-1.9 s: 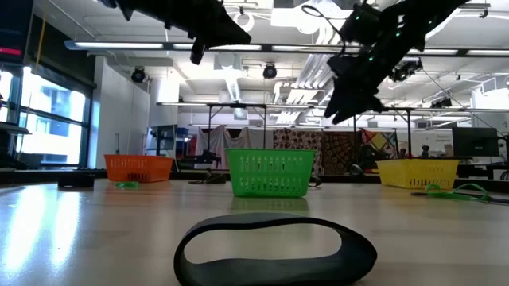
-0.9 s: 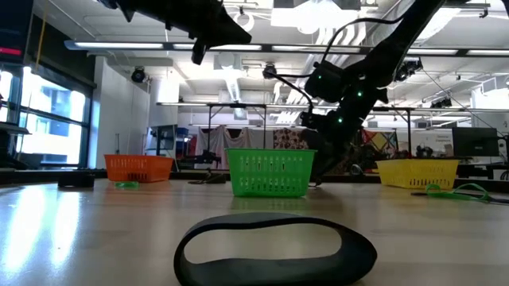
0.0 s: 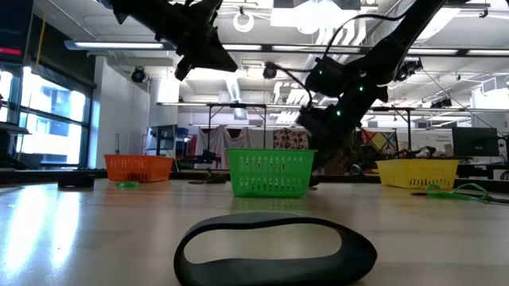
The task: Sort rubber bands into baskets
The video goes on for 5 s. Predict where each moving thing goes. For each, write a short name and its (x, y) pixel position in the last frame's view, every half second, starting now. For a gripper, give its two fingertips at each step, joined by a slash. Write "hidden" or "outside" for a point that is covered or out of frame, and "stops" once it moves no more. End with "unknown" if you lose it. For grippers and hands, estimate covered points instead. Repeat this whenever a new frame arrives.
wide black rubber band: (76, 181) (76, 181) (76, 181) (76, 181) (76, 181) (76, 181) (82, 177) (111, 156) (134, 130) (145, 137) (148, 156)
robot's left gripper: (237, 70)/(237, 70) (244, 67)/(244, 67) (213, 84)/(213, 84) (115, 112)/(115, 111) (91, 150)/(84, 150) (85, 167)/(77, 166) (76, 184)/(70, 185) (117, 155)/(117, 155) (150, 117)/(150, 117) (145, 139)/(145, 139) (147, 156)/(148, 156)
robot's right gripper: (304, 175)/(304, 175) (294, 98)/(294, 98) (299, 78)/(299, 78) stops

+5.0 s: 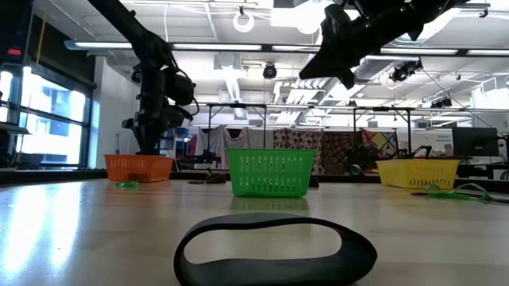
green rubber band: (457, 192) (457, 192) (457, 192) (457, 192) (457, 192) (457, 192) (457, 192) (457, 192) (457, 192) (457, 192) (422, 170)
robot's left gripper: (147, 156)/(148, 156) (145, 151)/(150, 151) (190, 117)/(193, 116) (225, 60)/(227, 57) (241, 50)/(242, 45) (243, 34)/(243, 31) (233, 48)/(233, 46) (199, 58)/(199, 58) (150, 63)/(150, 63) (148, 68)/(148, 68) (149, 69)/(149, 69)
robot's right gripper: (300, 78)/(300, 78) (301, 79)/(301, 79) (334, 82)/(335, 86) (436, 122)/(442, 128) (446, 155)/(452, 161) (470, 186)/(474, 188) (461, 186)/(464, 189) (438, 163)/(442, 169) (447, 156)/(450, 162) (464, 184)/(466, 185) (457, 185)/(457, 185)

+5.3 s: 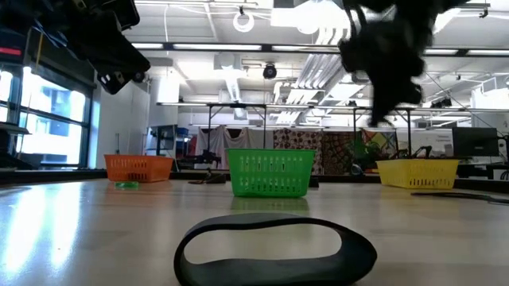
green rubber band: (369, 135) (305, 126) (256, 132) (262, 172) hidden hidden hidden hidden hidden hidden hidden
robot's left gripper: (149, 68)/(149, 68) (150, 58)/(150, 58) (134, 21)/(134, 21) (126, 12)/(126, 12) (126, 12)/(126, 12) (127, 12)/(127, 12) (136, 25)/(136, 25) (135, 19)/(135, 19) outside outside (209, 61)/(215, 27)
robot's right gripper: (375, 131)/(376, 131) (282, 84)/(282, 84) (253, 122)/(253, 122) (260, 162)/(260, 162) (260, 162)/(261, 163) (262, 134)/(277, 138) (241, 74)/(241, 74) (300, 54)/(300, 54) (352, 34)/(352, 34) (373, 29)/(373, 29) (375, 28)/(375, 28)

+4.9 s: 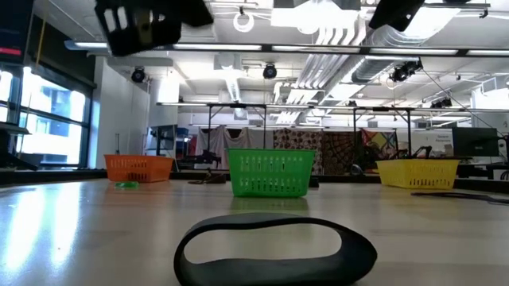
wide black rubber band: (275, 251) (275, 251) (275, 251) (275, 251) (247, 242) (204, 169) (172, 105) (148, 86) (131, 118) (128, 147) (128, 164)
robot's left gripper: (209, 24)/outside (237, 131)/(255, 84) (238, 202)/(254, 170) (230, 231)/(239, 214) (228, 241)/(232, 236) (187, 159)/(187, 158) (176, 84)/(176, 84) (152, 78)/(152, 78) (130, 116)/(130, 116) (124, 146)/(124, 146) (125, 164)/(125, 164)
robot's right gripper: (374, 28)/(374, 28) (379, 27)/(379, 27) (382, 30)/(382, 30) (381, 31)/(381, 31) (384, 33)/(384, 33) (384, 33)/(384, 33) (382, 33)/(382, 33) (379, 30)/(379, 30) (367, 28)/(367, 28) (329, 27)/(329, 27) (323, 35)/(323, 35)

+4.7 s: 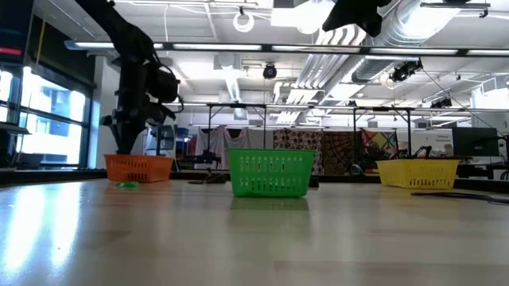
wide black rubber band: (127, 156) (129, 168) hidden hidden hidden hidden hidden hidden hidden hidden hidden
green rubber band: (126, 184) (126, 184) (126, 184) (126, 184) (126, 184) (126, 184) (126, 184) (126, 184) (133, 179) (161, 153) (225, 117)
robot's left gripper: (125, 156)/(125, 156) (123, 167)/(123, 167) (119, 166)/(122, 166) (134, 132)/(137, 132) (155, 91)/(154, 86) (156, 117)/(150, 114) (153, 157)/(137, 156) (144, 180)/(126, 179) (136, 187)/(128, 187) (160, 158)/(160, 158) (236, 106)/(236, 106)
robot's right gripper: (324, 30)/(324, 30) (322, 37)/(322, 37) (322, 38)/(322, 38) (322, 41)/(322, 41) (322, 47)/(322, 47) (317, 47)/(317, 47) (317, 47)/(317, 47) (318, 48)/(318, 48) (319, 49)/(319, 49) (320, 50)/(320, 50) (334, 62)/(334, 62)

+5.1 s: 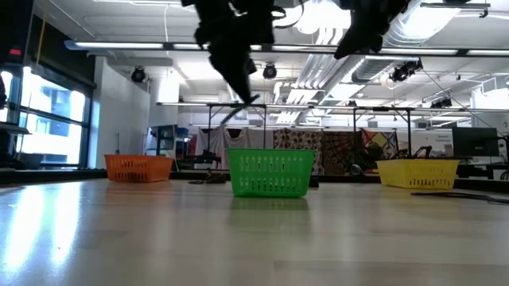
green rubber band: (239, 110) (264, 143) (266, 171) hidden hidden hidden hidden hidden hidden hidden hidden
thin dark rubber band: (204, 180) (204, 180) (204, 180) (204, 180) (204, 180) (204, 180) (204, 180) (204, 180) (204, 180) (204, 180) (210, 139)
robot's left gripper: (248, 103)/(248, 103) (271, 139)/(271, 139) (271, 165)/(271, 165) (274, 158)/(274, 156) (278, 117)/(279, 113) (264, 87)/(264, 87) (211, 130)/(211, 130) (198, 156)/(205, 155) (197, 173)/(204, 173) (204, 176)/(206, 176) (214, 135)/(214, 135)
robot's right gripper: (336, 59)/(336, 59) (351, 60)/(351, 60) (356, 63)/(356, 63) (356, 63)/(356, 63) (351, 60)/(351, 60) (341, 52)/(341, 52) (330, 59)/(330, 59) (321, 68)/(321, 68) stops

